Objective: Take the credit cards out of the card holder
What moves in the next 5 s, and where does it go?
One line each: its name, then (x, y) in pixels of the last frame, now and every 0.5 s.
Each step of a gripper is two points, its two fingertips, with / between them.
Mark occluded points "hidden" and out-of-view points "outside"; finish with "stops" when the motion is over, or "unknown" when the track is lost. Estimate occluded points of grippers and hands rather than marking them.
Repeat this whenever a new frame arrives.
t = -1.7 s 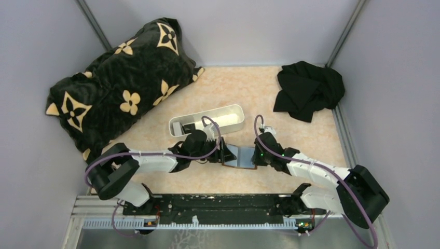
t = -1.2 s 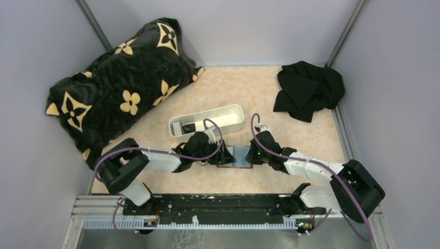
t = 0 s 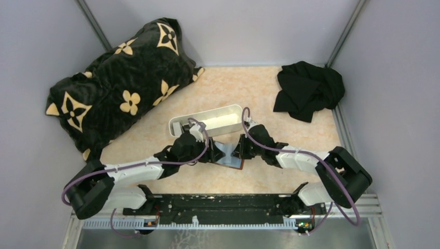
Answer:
brown card holder with blue sleeves: (229, 155) (231, 155) (232, 155) (232, 155) (231, 155) (226, 153) (224, 153) stops
robot's left gripper: (214, 152)/(224, 153) (207, 151)/(217, 151) (213, 156)/(222, 156) (214, 157)/(222, 157) (214, 157)/(222, 157) (214, 157)/(222, 157) (214, 157)/(222, 157) (213, 158)/(221, 158) (212, 155)/(220, 156) (206, 154)/(214, 155) (205, 145)/(212, 146)
robot's right gripper: (232, 154)/(232, 154) (234, 156)/(234, 156) (238, 152)/(238, 152) (244, 158)/(244, 158) (244, 161)/(244, 161) (239, 160)/(239, 160) (235, 157)/(235, 157) (232, 154)/(232, 154) (227, 151)/(227, 151) (226, 150)/(233, 150) (226, 153)/(233, 153)

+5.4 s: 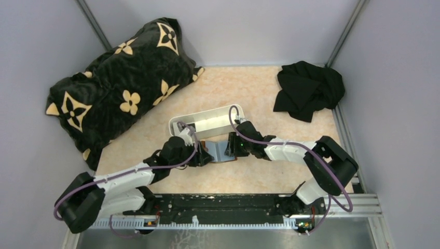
brown card holder with blue sleeves: (219, 151) (218, 152) (216, 152) (212, 151) stops
robot's left gripper: (206, 158)/(214, 158) (208, 162)/(215, 162) (210, 161)/(217, 161) (207, 161)/(213, 162) (199, 157)/(206, 158) (199, 153)/(206, 154) (192, 144)/(200, 145) (196, 153)/(204, 153) (198, 156)/(205, 156) (204, 142)/(210, 142) (205, 157)/(210, 156)
robot's right gripper: (225, 153)/(232, 153) (224, 153)/(230, 153) (223, 155)/(225, 155) (218, 152)/(220, 152) (208, 153)/(211, 153) (207, 149)/(210, 148) (202, 151)/(205, 150) (215, 151)/(217, 151) (222, 154)/(222, 154) (224, 154)/(224, 154) (223, 152)/(228, 151)

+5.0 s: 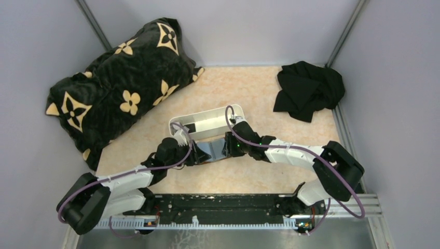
brown card holder with blue sleeves: (212, 151) (212, 151) (212, 151) (213, 151) (211, 151) (207, 151) (205, 151) (203, 151) (201, 153) (197, 158) (192, 161)
robot's left gripper: (205, 157)/(210, 156) (204, 161)/(209, 160) (204, 161)/(209, 160) (204, 161)/(209, 160) (204, 161)/(209, 160) (204, 161)/(209, 160) (204, 162)/(208, 161) (203, 162)/(208, 161) (203, 162)/(208, 162) (200, 147)/(205, 147) (184, 148)/(192, 143)
robot's right gripper: (223, 152)/(228, 151) (223, 152)/(224, 152) (223, 151)/(224, 151) (226, 151)/(227, 151) (223, 153)/(224, 153) (218, 154)/(219, 154) (211, 155)/(214, 154) (207, 155)/(209, 154) (206, 156)/(206, 156) (204, 157)/(204, 157) (200, 161)/(200, 161)

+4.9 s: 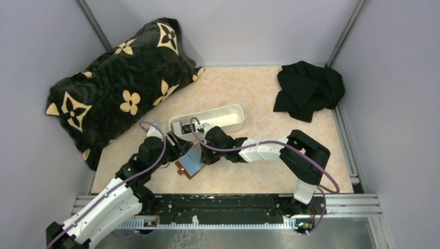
brown card holder with blue sleeves: (192, 161) (188, 165) (187, 168) (186, 170) (184, 175) (184, 175) (193, 159) (211, 148) (205, 150) (198, 153) (198, 153)
robot's left gripper: (184, 148)/(192, 143) (188, 147)/(195, 141) (190, 151)/(197, 144) (190, 152)/(196, 145) (189, 159)/(194, 152) (187, 161)/(192, 155) (180, 150)/(186, 143) (182, 150)/(189, 143) (164, 142)/(171, 135) (161, 148)/(169, 140) (160, 149)/(167, 142)
robot's right gripper: (201, 161)/(201, 161) (195, 165)/(195, 165) (196, 167)/(196, 167) (195, 167)/(195, 167) (190, 176)/(190, 176) (191, 175)/(191, 175) (199, 159)/(199, 159) (215, 148)/(215, 148) (201, 155)/(201, 155) (190, 161)/(194, 158) (182, 167)/(188, 163)

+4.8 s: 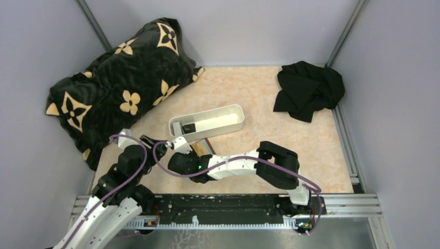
robot's left gripper: (160, 148)/(168, 141) (166, 148)/(173, 142) (191, 154)/(191, 154) (193, 158)/(193, 158) (191, 165)/(191, 165) (189, 167)/(189, 167) (190, 168)/(190, 168) (191, 151)/(192, 150) (180, 153)/(188, 149) (179, 151)/(187, 146) (188, 153)/(193, 150)
robot's right gripper: (186, 164)/(192, 160) (186, 170)/(192, 165) (209, 143)/(209, 143) (201, 142)/(201, 142) (196, 148)/(196, 148) (197, 151)/(197, 151) (195, 161)/(198, 160) (206, 143)/(208, 142) (217, 142)/(217, 142) (212, 151)/(212, 151) (216, 155)/(216, 155)

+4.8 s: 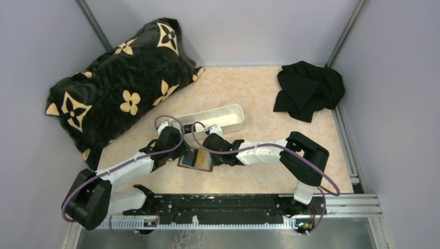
brown card holder with blue sleeves: (197, 159) (204, 164) (206, 165) (206, 165) (207, 165) (210, 165) stops
robot's left gripper: (183, 151)/(190, 147) (188, 157)/(198, 152) (203, 162)/(209, 160) (206, 168)/(211, 167) (207, 167)/(212, 166) (211, 166)/(213, 166) stops
robot's right gripper: (215, 159)/(215, 159) (214, 149)/(214, 149) (223, 156)/(223, 156) (214, 158)/(214, 158) (217, 162)/(217, 162) (215, 162)/(215, 162) (215, 163)/(215, 163) (223, 161)/(223, 161) (224, 165)/(224, 165) stops

